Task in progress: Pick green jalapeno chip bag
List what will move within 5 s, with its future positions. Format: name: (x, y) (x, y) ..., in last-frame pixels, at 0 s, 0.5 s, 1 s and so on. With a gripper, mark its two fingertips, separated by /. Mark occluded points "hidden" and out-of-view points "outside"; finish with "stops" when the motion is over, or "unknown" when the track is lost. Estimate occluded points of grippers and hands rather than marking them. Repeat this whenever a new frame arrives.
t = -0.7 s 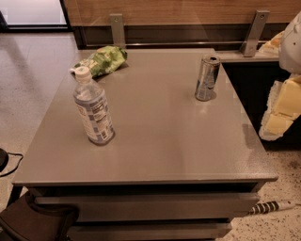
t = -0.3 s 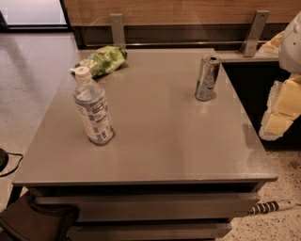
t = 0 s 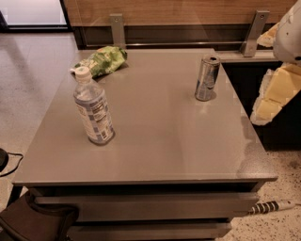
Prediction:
green jalapeno chip bag: (101, 62) (101, 62) (101, 62) (101, 62) (101, 62) (101, 62) (101, 62) (100, 62) (100, 63) (92, 63) (89, 63)
robot gripper with yellow fingers: (257, 121)/(258, 41) (216, 85)/(226, 15) (171, 59)/(187, 3) (138, 47)/(157, 1) (133, 50)/(150, 4) (123, 59)/(140, 17) (114, 67)/(130, 30) (105, 74)/(121, 41) (96, 80)/(113, 48) (96, 75)/(105, 52) (96, 69)/(102, 56)

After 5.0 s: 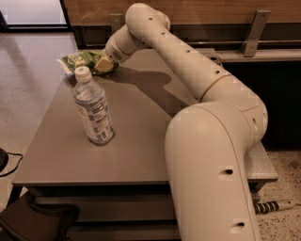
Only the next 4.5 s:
green jalapeno chip bag: (89, 63) (89, 62) (88, 61) (88, 61) (88, 61) (88, 61) (88, 61) (88, 60) (87, 58) (84, 47)
robot gripper with yellow fingers: (96, 69)/(102, 56) (95, 67)/(100, 58) (95, 66)/(99, 58) (95, 66)/(99, 58) (95, 66)/(99, 58) (95, 66)/(99, 58) (95, 66)/(99, 58) (95, 65)/(99, 56) (94, 59)/(98, 50) (92, 48)/(95, 40)

